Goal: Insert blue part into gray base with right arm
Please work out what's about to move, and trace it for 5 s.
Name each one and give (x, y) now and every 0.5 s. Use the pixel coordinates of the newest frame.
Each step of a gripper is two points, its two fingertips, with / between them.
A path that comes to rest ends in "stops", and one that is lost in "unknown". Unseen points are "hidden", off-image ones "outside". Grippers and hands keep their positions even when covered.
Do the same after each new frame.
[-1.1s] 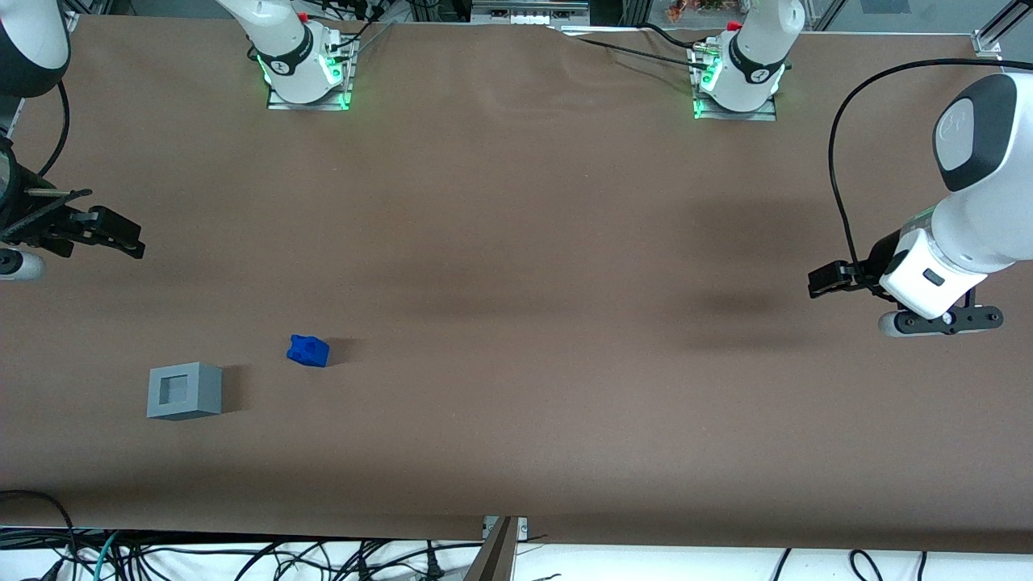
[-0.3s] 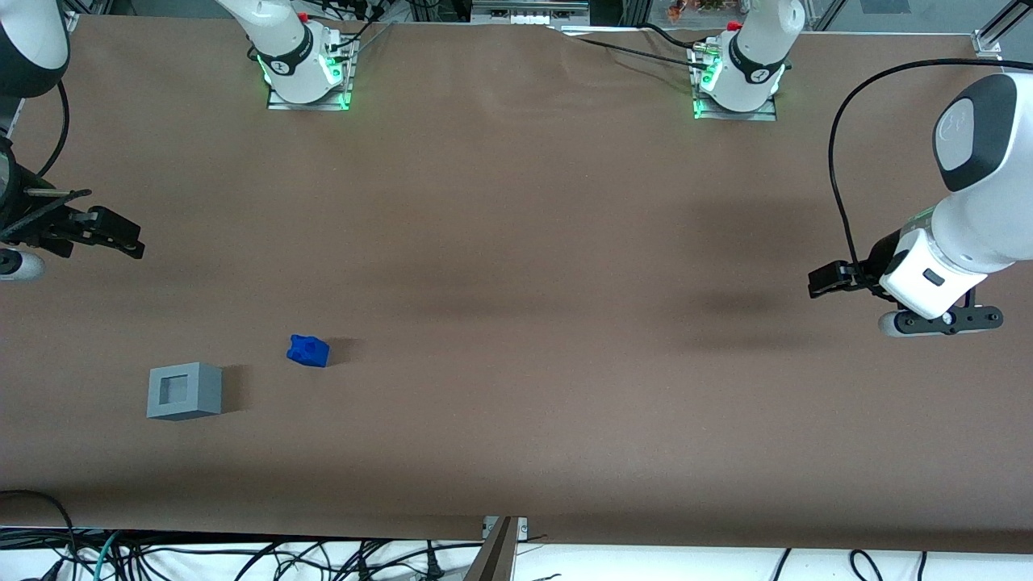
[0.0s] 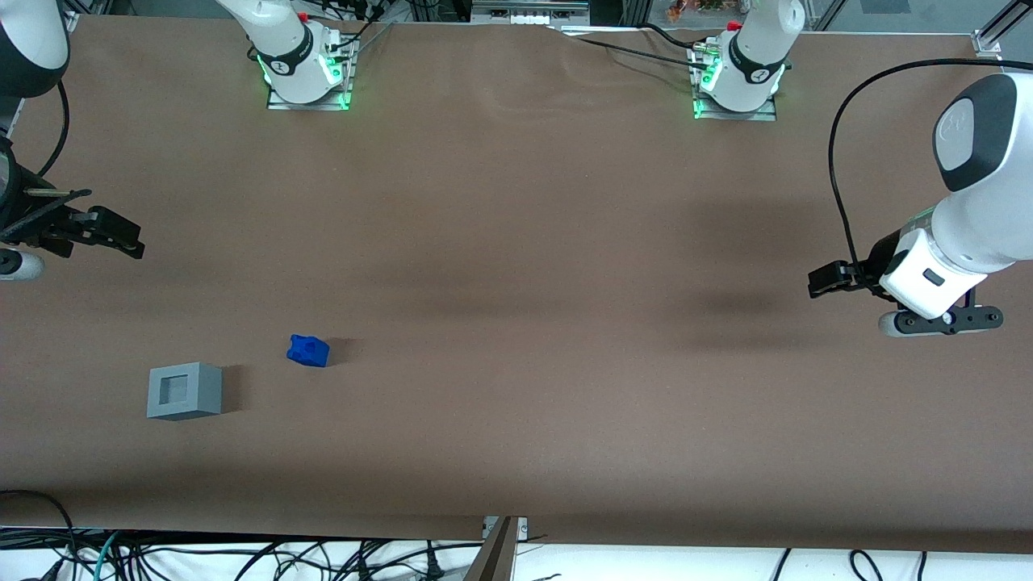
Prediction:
blue part: (308, 350) (308, 350) (308, 350) (308, 350) (308, 350) (308, 350) (308, 350) (308, 350) (308, 350) (308, 350) (268, 360)
gripper: (73, 252)/(138, 253) (73, 252)/(138, 253) (73, 252)/(138, 253) (86, 267)/(150, 267) (162, 323)/(219, 320) (229, 366)/(277, 369) (271, 368)/(317, 373) (278, 364)/(321, 369) (280, 355)/(323, 360) (286, 354)/(316, 358) (281, 359)/(305, 360)

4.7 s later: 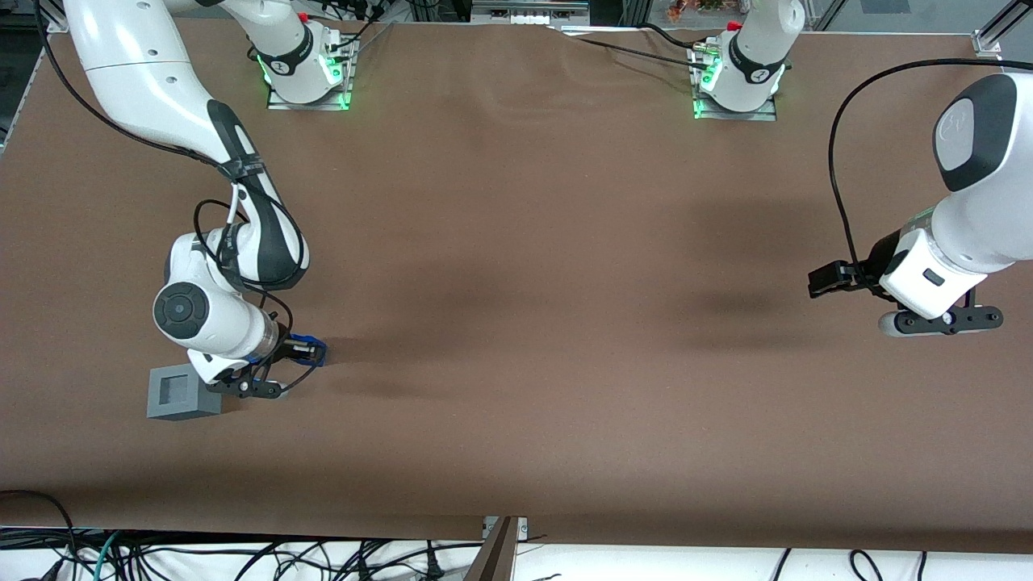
blue part: (308, 350) (249, 365) (198, 376) (165, 380) stops
gripper: (290, 354)/(313, 357) (256, 367)/(281, 366) (165, 379)/(193, 376) (147, 386)/(174, 381) (140, 389)/(167, 382) (139, 393)/(166, 387) (143, 394)/(169, 389) (143, 393)/(169, 388) (150, 387)/(175, 382) (145, 387)/(188, 378) (99, 376)/(154, 366)

